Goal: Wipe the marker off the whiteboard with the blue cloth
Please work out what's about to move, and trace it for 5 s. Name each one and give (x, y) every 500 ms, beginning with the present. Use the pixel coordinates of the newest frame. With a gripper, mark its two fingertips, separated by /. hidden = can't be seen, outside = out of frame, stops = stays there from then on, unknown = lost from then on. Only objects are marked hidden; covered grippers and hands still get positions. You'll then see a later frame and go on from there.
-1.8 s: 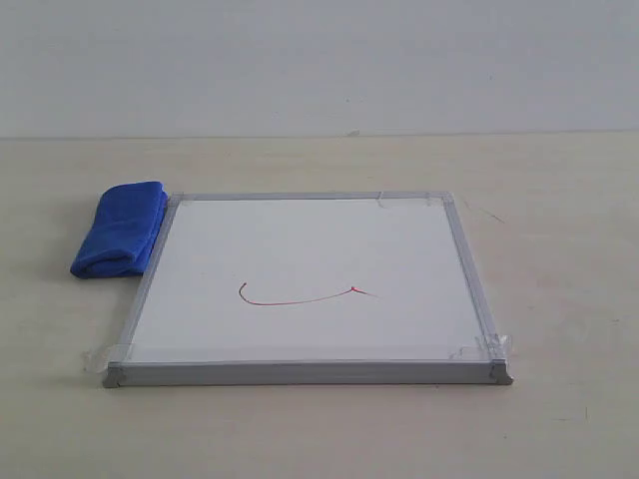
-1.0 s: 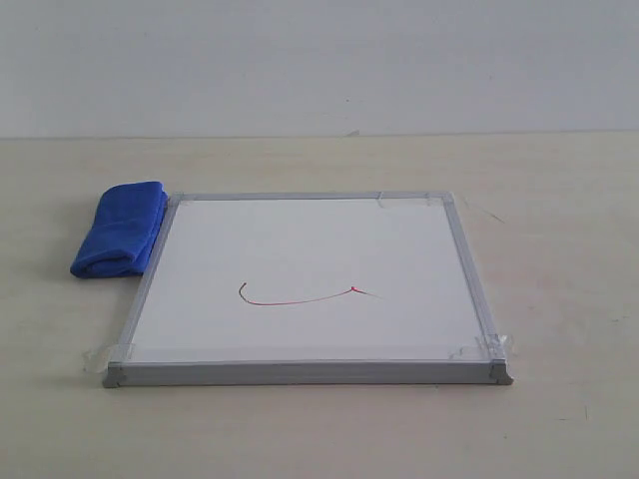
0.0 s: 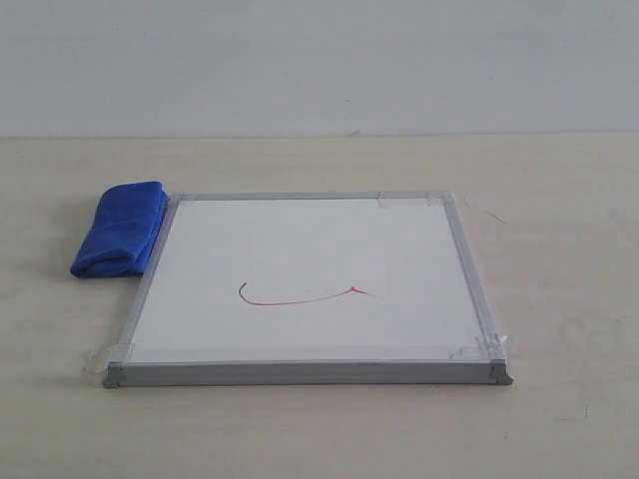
robot's left gripper: outside outside outside outside (51, 39)/(71, 47) (97, 138)/(160, 145) (105, 212)/(168, 215) (119, 229)/(178, 233) (118, 237)/(178, 242) (120, 217)/(180, 222) (121, 238)/(180, 243)

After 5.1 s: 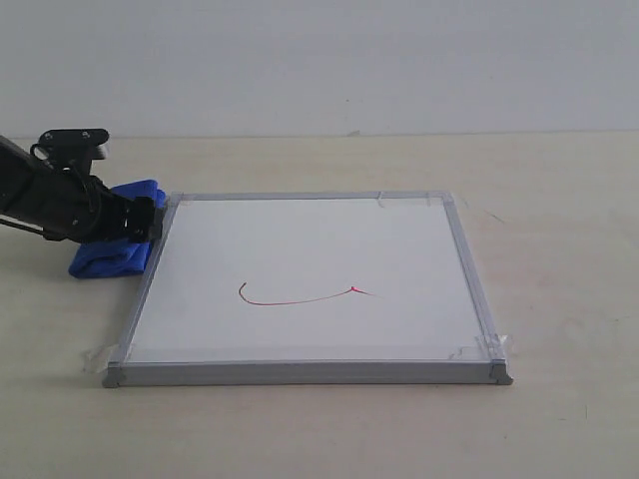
blue cloth: (119, 230) (118, 228) (120, 186) (178, 253) (235, 274) (266, 289) (252, 273) (267, 278) (298, 300) (328, 315) (288, 286)
robot's left gripper: (120, 238)/(179, 243) (142, 240)/(154, 241) (150, 194)/(163, 196) (201, 263)/(211, 271) (263, 310)/(270, 322) (247, 301)/(257, 309) (297, 318)/(306, 328) (290, 307)/(300, 315) (249, 292)/(260, 298) (353, 363)/(362, 376) (272, 272)/(284, 275)

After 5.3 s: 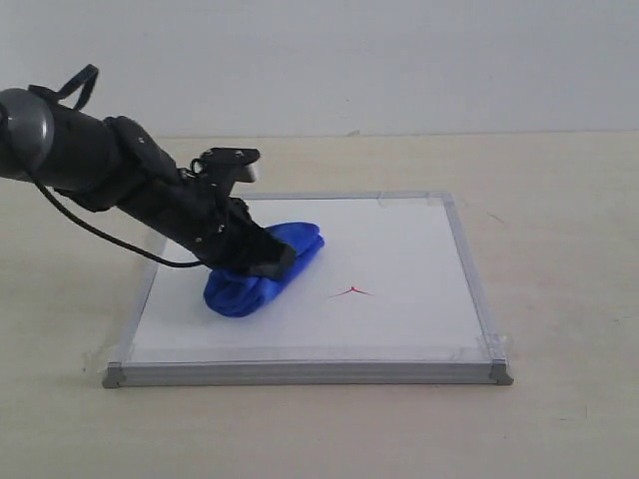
blue cloth: (264, 269) (331, 280) (361, 287) (363, 287) (351, 270) (325, 265) (310, 250) (378, 283) (431, 247) (484, 216) (501, 229)
robot's left gripper: (283, 290)/(294, 294) (406, 361)/(416, 372) (321, 281)/(331, 286) (412, 353)/(422, 364) (353, 291)/(364, 297) (391, 344)/(400, 354) (302, 273)/(312, 280) (402, 321)/(411, 333) (484, 276)/(500, 279) (533, 237)/(551, 235) (545, 260)/(562, 257)

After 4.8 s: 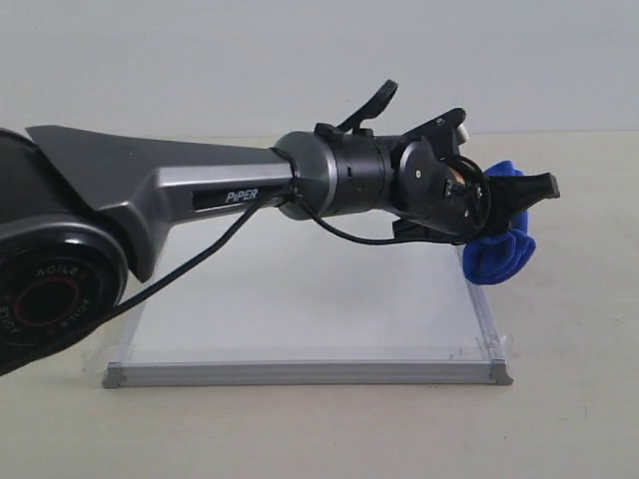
blue cloth: (498, 224) (506, 237) (509, 252) (512, 267) (515, 271) (517, 274) (518, 276) stops
robot's left gripper: (537, 263)/(554, 260) (543, 276)/(560, 273) (551, 279)/(567, 276) (529, 287)/(590, 273) (519, 296)/(596, 283) (437, 298)/(452, 304) (491, 329)/(496, 331) (514, 337)/(519, 339) (532, 353)/(537, 354) (550, 362)/(555, 364) (482, 277)/(486, 280)

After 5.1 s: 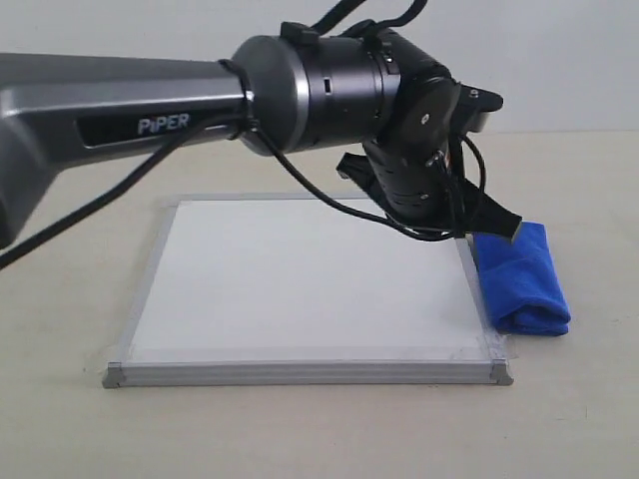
robot's left gripper: (468, 266)/(473, 269) (396, 248)/(400, 251) (287, 295)/(292, 298) (148, 390)/(150, 394) (49, 344)/(50, 350) outside outside outside outside outside outside

